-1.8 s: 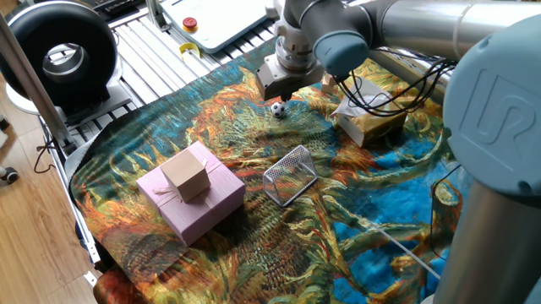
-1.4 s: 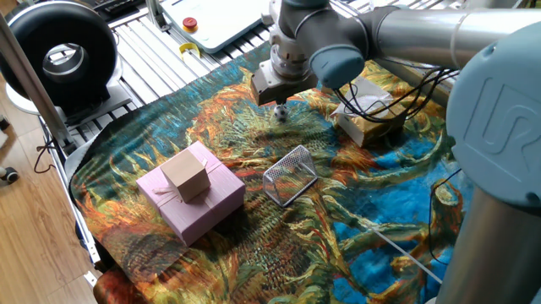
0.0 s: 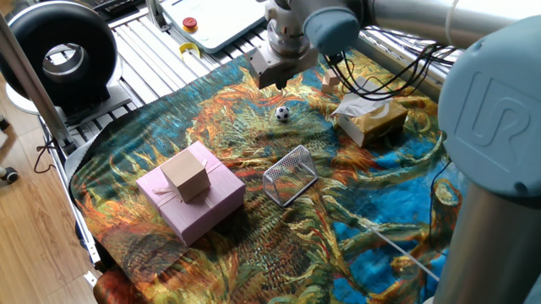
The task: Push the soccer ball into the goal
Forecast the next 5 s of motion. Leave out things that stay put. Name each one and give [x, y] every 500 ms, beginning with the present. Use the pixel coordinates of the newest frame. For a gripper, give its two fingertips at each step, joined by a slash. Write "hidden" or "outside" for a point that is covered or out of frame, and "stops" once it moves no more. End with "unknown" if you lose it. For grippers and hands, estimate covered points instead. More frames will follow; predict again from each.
gripper: [281, 88]/[283, 87] [285, 102]/[287, 101] [291, 100]/[293, 98] [285, 100]/[288, 99] [280, 100]/[283, 99] [279, 99]/[282, 98] [279, 98]/[282, 98] [279, 100]/[281, 100] [281, 101]/[283, 100] [285, 100]/[288, 99] [298, 100]/[301, 99]

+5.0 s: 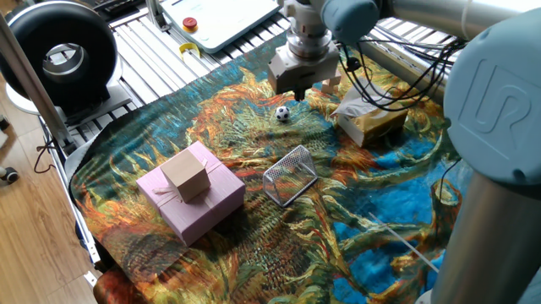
small black and white soccer ball: [282, 113] [282, 113] [282, 113] [281, 114] [277, 118] [274, 121] stops
gripper: [299, 100]/[302, 99] [301, 102]/[304, 102] [296, 105]/[298, 104] [290, 107]/[293, 107] [284, 110]/[287, 109] [280, 112]/[282, 112] [276, 114]/[279, 113] [271, 115]/[274, 115] [278, 111]/[281, 110] [288, 109]/[290, 109] [286, 117]/[288, 116]

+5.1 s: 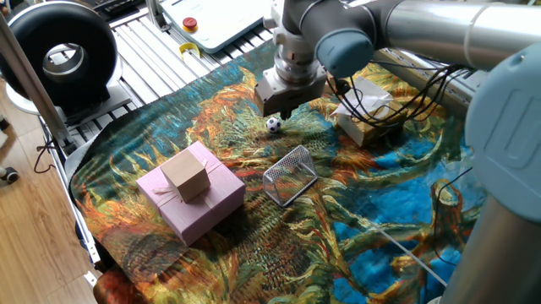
small black and white soccer ball: [273, 125] [267, 125] [261, 123] [262, 120] [265, 117] [265, 117] [265, 117] [267, 119] stops
gripper: [285, 118]/[287, 117] [278, 124]/[281, 123] [268, 127]/[271, 126] [268, 123]/[271, 122] [278, 114]/[281, 113] [282, 104]/[285, 103] [276, 102]/[279, 102] [269, 109]/[272, 108] [263, 113]/[266, 112] [267, 110]/[269, 109] [272, 107]/[275, 106]

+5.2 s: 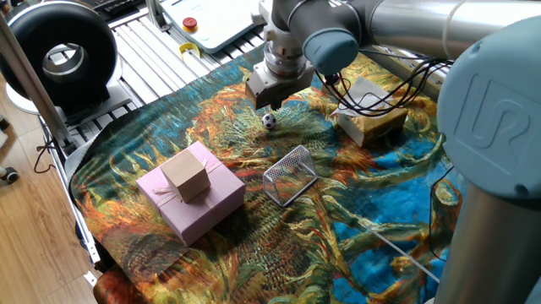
small black and white soccer ball: [269, 122] [269, 122] [272, 124] [272, 124] [271, 124] [268, 125] [261, 128] [255, 128] [254, 126] stops
gripper: [275, 108]/[278, 107] [273, 112]/[276, 111] [272, 115]/[274, 114] [275, 116]/[277, 115] [280, 116]/[283, 114] [279, 122]/[281, 121] [274, 126]/[277, 125] [267, 131]/[270, 130] [265, 128]/[268, 127] [263, 107]/[266, 106] [253, 87]/[255, 86]

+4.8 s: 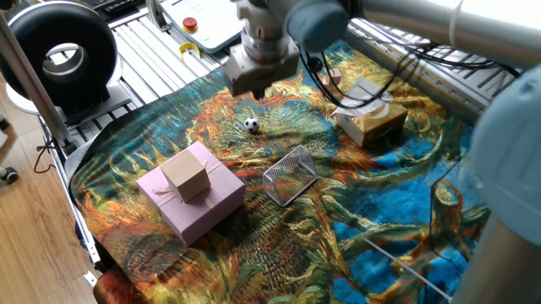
small black and white soccer ball: [252, 125] [252, 125] [252, 125] [252, 125] [252, 125] [252, 125] [253, 126] [254, 127] [256, 128] [258, 130] [261, 132]
gripper: [258, 96]/[261, 95] [248, 83]/[251, 82] [242, 87]/[245, 87] [239, 102]/[242, 101] [240, 108]/[243, 108] [244, 112]/[246, 111] [247, 114]/[249, 113] [248, 116]/[251, 115] [252, 118]/[254, 117] [256, 119]/[259, 118] [259, 121]/[262, 120]

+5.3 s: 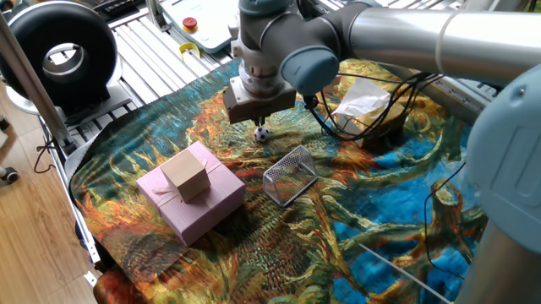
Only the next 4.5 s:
small black and white soccer ball: [262, 133] [266, 138] [269, 141] [272, 144] [274, 146] stops
gripper: [259, 123]/[262, 123] [263, 128]/[266, 127] [268, 131]/[271, 130] [274, 133]/[277, 132] [278, 135]/[281, 135] [283, 138]/[286, 137] [286, 140]/[289, 139] [287, 135]/[290, 134] [274, 109]/[277, 108] [266, 92]/[269, 92]

